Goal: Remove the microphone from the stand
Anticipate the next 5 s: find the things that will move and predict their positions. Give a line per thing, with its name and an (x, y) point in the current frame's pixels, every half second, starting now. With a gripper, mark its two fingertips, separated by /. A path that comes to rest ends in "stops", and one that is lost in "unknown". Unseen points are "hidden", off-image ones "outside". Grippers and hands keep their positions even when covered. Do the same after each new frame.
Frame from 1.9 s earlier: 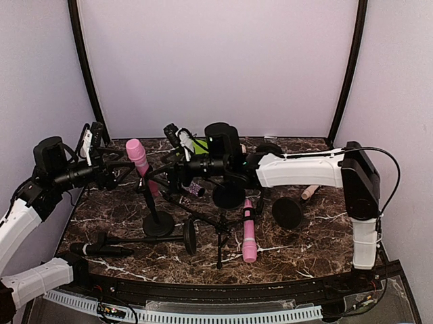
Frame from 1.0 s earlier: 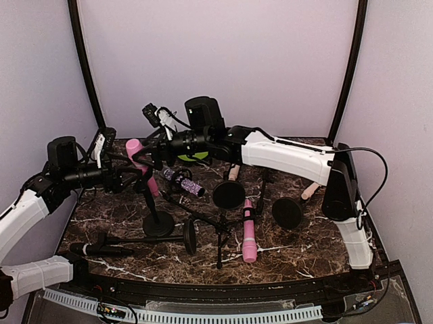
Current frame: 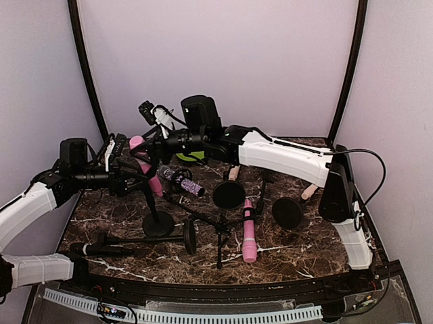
pink microphone: (146, 165) (149, 164) (151, 163) (155, 162) (167, 155) (201, 133) (232, 139) (244, 144) (255, 148) (280, 157) (326, 181)
black round-base microphone stand: (154, 208) (153, 207) (153, 205) (153, 204) (149, 201) (137, 187) (128, 167) (123, 160) stops
robot's left gripper: (141, 171)/(147, 180) (141, 170)/(149, 181) (139, 175)/(149, 186) (142, 178)/(146, 183) (139, 177)/(144, 181) (123, 163)/(130, 165) (113, 144)/(120, 145) (111, 138)/(119, 139) (106, 136)/(122, 138) (98, 130)/(114, 131) (123, 134)/(137, 137)
robot's right gripper: (132, 153)/(142, 141) (134, 151)/(143, 141) (136, 148)/(146, 138) (138, 149)/(149, 139) (146, 139)/(158, 130) (190, 112)/(203, 105) (226, 122)/(238, 117) (234, 124)/(246, 120) (241, 122)/(253, 118) (269, 129)/(281, 127) (328, 150)/(340, 153)

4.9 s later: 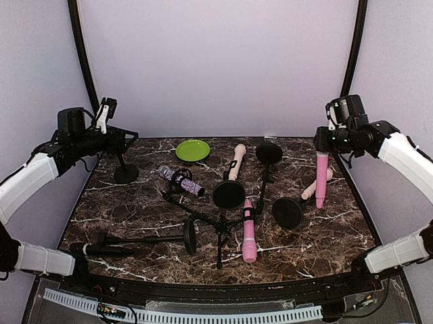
pink microphone: (321, 172) (338, 208) (328, 224) (322, 223) (319, 222) (321, 223) stops
robot's left gripper: (123, 132)/(137, 135) (118, 130)/(132, 134) (118, 131)/(132, 135) (118, 132)/(132, 136) (117, 133)/(131, 136) (118, 154)/(132, 152) (95, 153)/(109, 148) (89, 154)/(103, 149) stops
robot's right gripper: (315, 140)/(327, 142) (338, 181)/(348, 185) (324, 203)/(334, 209) (320, 194)/(333, 203) (323, 189)/(339, 201) (313, 145)/(331, 153) (209, 150)/(225, 139) (159, 204)/(168, 186) (152, 234)/(157, 216) (152, 246)/(155, 229) (154, 245)/(155, 235)

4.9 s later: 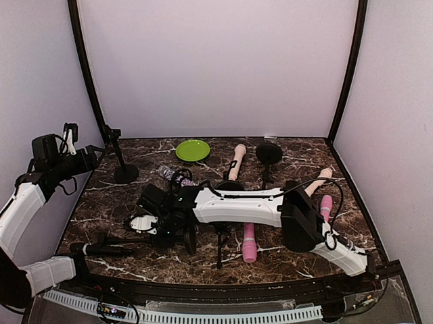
black microphone: (100, 250) (97, 242) (98, 153) (149, 88) (171, 58) (179, 39) (179, 41) (178, 43) (183, 54) (186, 63) (188, 64)
black round-base microphone stand: (154, 239) (152, 236) (157, 181) (191, 143) (204, 133) (205, 125) (204, 126) (203, 129) (196, 136) (190, 142) (191, 143)
robot's left gripper: (90, 156)/(105, 151) (90, 155)/(105, 150) (82, 111)/(94, 108) (121, 124)/(126, 127) (175, 148)/(178, 154) (204, 152)/(207, 157) (213, 148)/(216, 153) (217, 146)/(218, 149) (212, 156)/(213, 158) (197, 159)/(200, 161) (197, 159)/(200, 161)
robot's right gripper: (154, 246)/(156, 234) (150, 239)/(151, 233) (151, 182)/(155, 177) (191, 145)/(196, 143) (195, 121)/(198, 120) (194, 119)/(196, 117) (194, 121)/(196, 119) (194, 123)/(196, 121) (198, 130)/(204, 125) (195, 133)/(206, 128) (186, 143)/(196, 138)

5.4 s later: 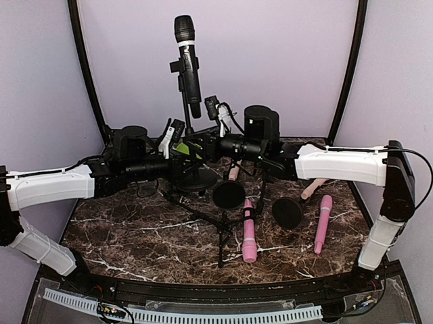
black microphone: (189, 64) (195, 65) (186, 64) (171, 71) (166, 82) (168, 89) (168, 90) (169, 92) (168, 95) (165, 102) (167, 108)
black round-base microphone stand: (192, 143) (194, 148) (191, 149) (182, 146) (173, 138) (173, 146) (173, 147) (175, 148) (179, 151) (179, 156) (169, 155)
robot's left gripper: (198, 161)/(201, 162) (199, 166)/(202, 168) (202, 172)/(202, 174) (191, 164)/(193, 166) (178, 152)/(181, 153) (178, 159)/(180, 160) (179, 160)/(181, 161) (180, 161)/(183, 162) (187, 165)/(188, 167) (188, 164)/(188, 166) (174, 157)/(177, 158)
robot's right gripper: (184, 140)/(189, 137) (188, 145)/(191, 143) (190, 147)/(190, 145) (209, 126)/(210, 121) (206, 128)/(219, 127) (181, 138)/(190, 134) (172, 138)/(179, 136) (168, 137)/(172, 135) (177, 138)/(178, 137) (190, 138)/(191, 132) (199, 122)/(213, 118)

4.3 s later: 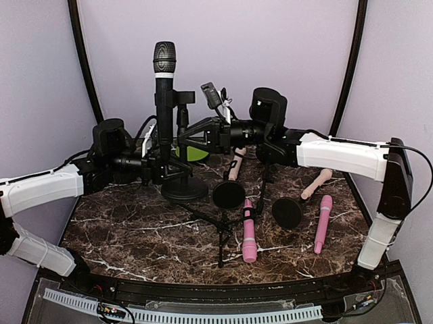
black microphone: (164, 100) (167, 106) (174, 110) (187, 110) (199, 112) (211, 115) (216, 121) (202, 132) (179, 164) (177, 175) (176, 178)
black round-base microphone stand: (183, 157) (172, 156) (170, 157) (175, 159) (181, 163) (188, 167) (190, 171) (179, 176) (162, 202) (164, 208) (164, 210)
robot's left gripper: (190, 167)/(189, 170) (179, 152)/(181, 155) (170, 166)/(173, 168) (174, 167)/(178, 169) (185, 168)/(187, 171) (192, 177)/(193, 180) (194, 181)/(195, 185) (183, 178)/(185, 181) (164, 206)/(167, 209) (165, 211)/(169, 215) (151, 200)/(165, 210)
robot's right gripper: (181, 139)/(181, 136) (202, 125)/(212, 120) (177, 96)/(201, 91) (174, 107)/(202, 102) (198, 95)/(218, 92) (197, 99)/(211, 91) (200, 99)/(201, 92) (186, 103)/(191, 97) (158, 145)/(166, 139) (156, 156)/(165, 150) (153, 164)/(160, 156)

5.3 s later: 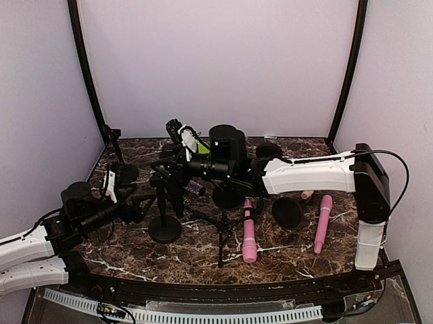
black microphone: (175, 180) (176, 181) (178, 182) (180, 185) (181, 187) (185, 186) (194, 173) (214, 162) (242, 157) (261, 161) (280, 164)
black round-base microphone stand: (164, 211) (164, 212) (167, 215) (171, 217) (174, 217) (175, 217) (171, 211) (159, 199) (141, 185) (130, 178) (120, 171)
robot's left gripper: (137, 186)/(155, 196) (137, 167)/(150, 179) (154, 178)/(158, 194) (160, 181)/(161, 191) (161, 182)/(161, 188) (160, 181)/(160, 187) (158, 179)/(159, 185) (144, 168)/(148, 174) (121, 156)/(127, 159) (104, 150)/(111, 152) (101, 147)/(109, 149)
robot's right gripper: (152, 166)/(159, 158) (152, 168)/(158, 160) (157, 171)/(160, 162) (156, 174)/(159, 165) (158, 175)/(161, 167) (163, 169)/(167, 163) (175, 150)/(181, 145) (194, 138)/(201, 133) (231, 135)/(239, 130) (259, 137)/(268, 135) (271, 139)/(280, 138)

